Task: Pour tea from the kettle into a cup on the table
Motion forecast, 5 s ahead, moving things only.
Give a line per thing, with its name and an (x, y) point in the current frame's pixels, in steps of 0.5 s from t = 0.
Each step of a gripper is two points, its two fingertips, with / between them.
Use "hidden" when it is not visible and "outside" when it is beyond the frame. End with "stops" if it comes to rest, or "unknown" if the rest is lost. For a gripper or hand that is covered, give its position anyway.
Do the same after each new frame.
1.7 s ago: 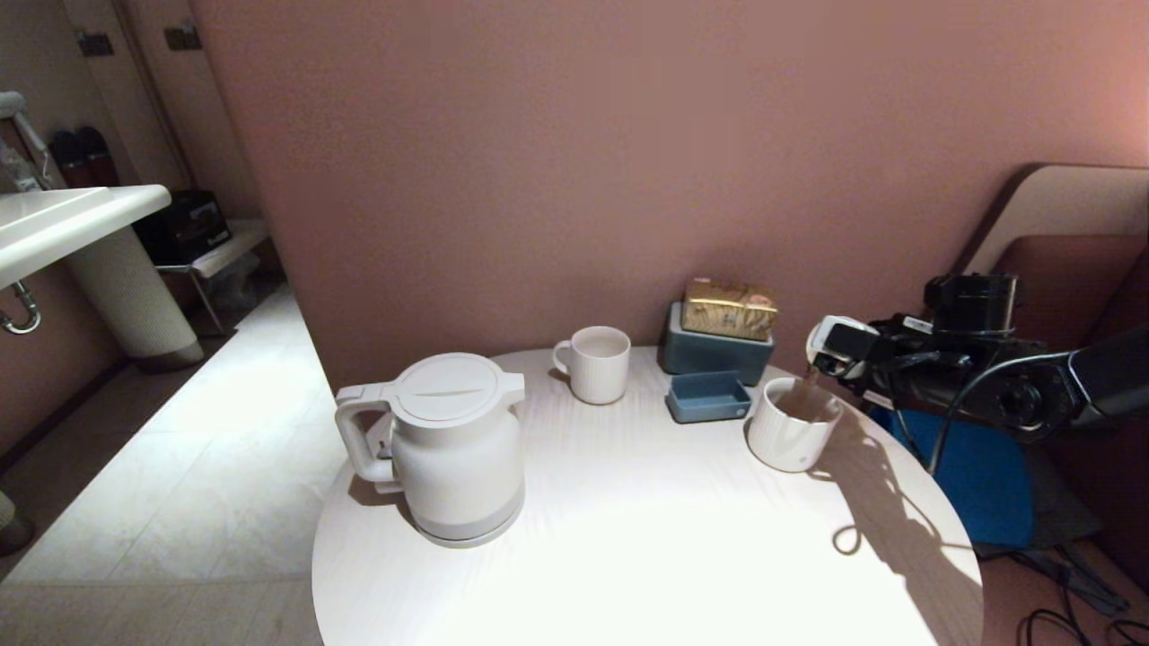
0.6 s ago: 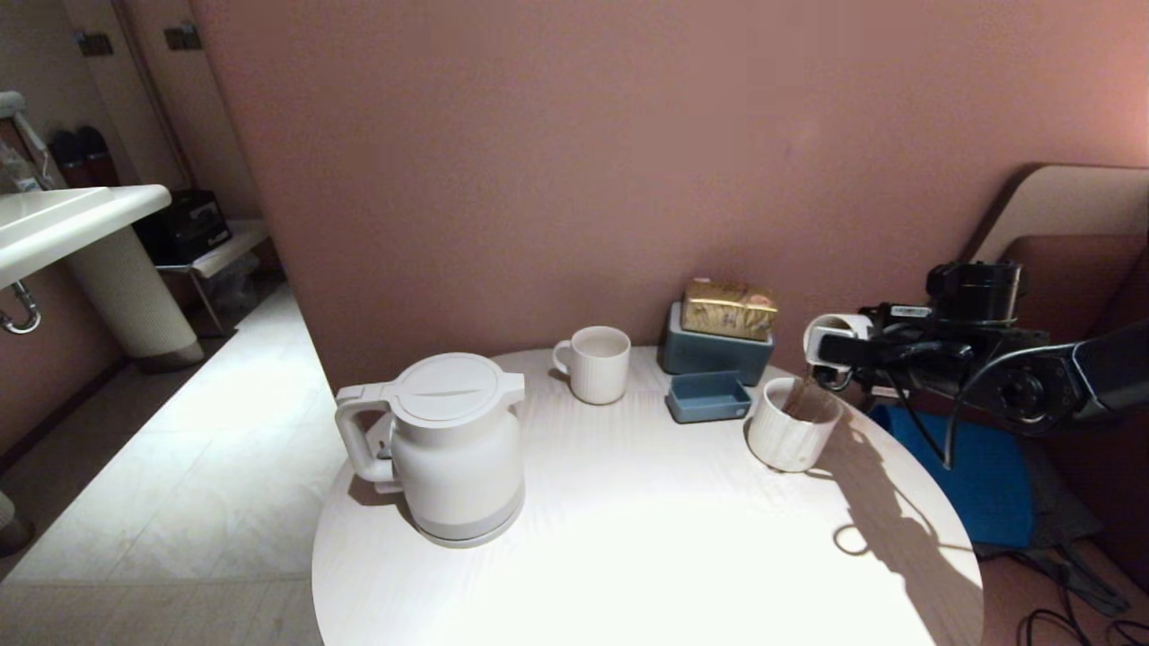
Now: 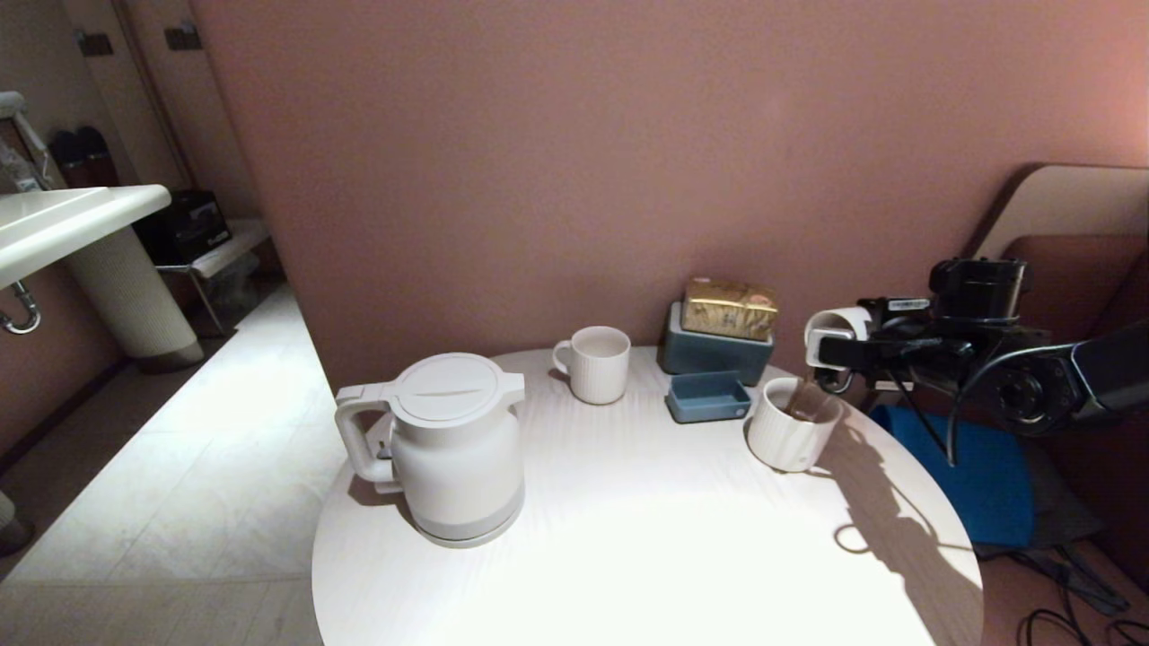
white cup: (840, 339) (839, 335) (835, 331) (829, 330) (831, 333) (837, 336) (846, 336) (878, 366) (913, 402) (939, 447) (890, 513)
robot's right gripper: (857, 349)/(866, 300) (858, 343)/(864, 294) (859, 334)/(861, 286) (851, 333)/(851, 285) (849, 338)/(852, 290) (845, 353)/(866, 306) (830, 354)/(870, 320) (868, 365)/(918, 344) (880, 416)/(928, 398) (888, 454)/(933, 440) (849, 530)/(888, 503)

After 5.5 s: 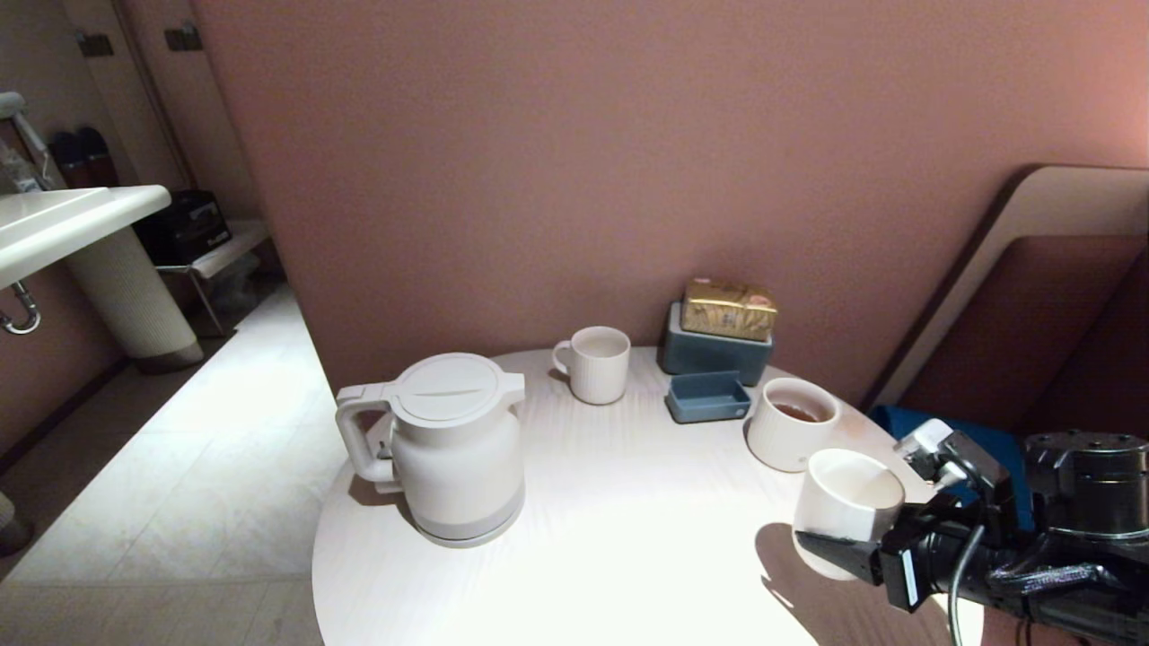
white cup: (846, 513) (811, 533) (802, 536) (797, 529) (793, 523) (790, 517) stops
robot's right gripper: (808, 525)/(847, 496) (779, 548)/(817, 520) (770, 549)/(807, 521) (765, 544)/(803, 518) (756, 530)/(795, 505) (756, 536)/(795, 511) (755, 542)/(798, 514) (752, 542)/(806, 508) (779, 584)/(839, 541) (845, 595)/(916, 554) (958, 621)/(1045, 597)

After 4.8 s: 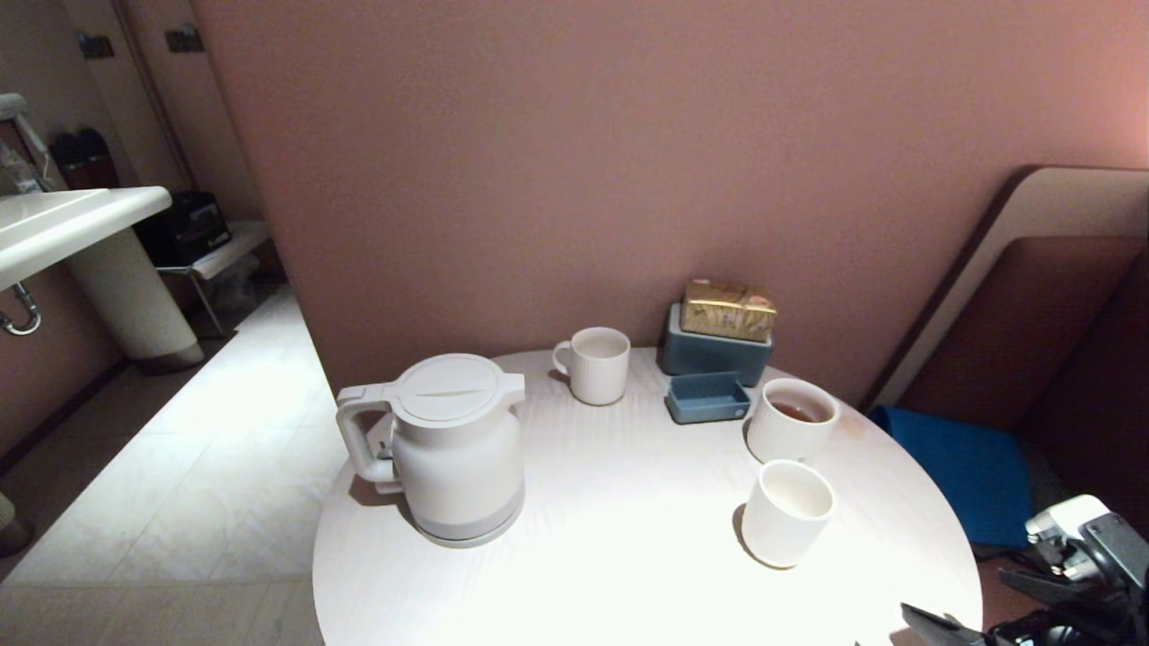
white cup: (786, 513) (786, 513) (786, 513) (786, 513) (786, 513) (786, 513) (786, 513) (786, 513) (784, 517) (777, 530) (770, 544)
robot's right gripper: (908, 597)/(1000, 566) outside outside outside outside outside outside outside outside outside outside

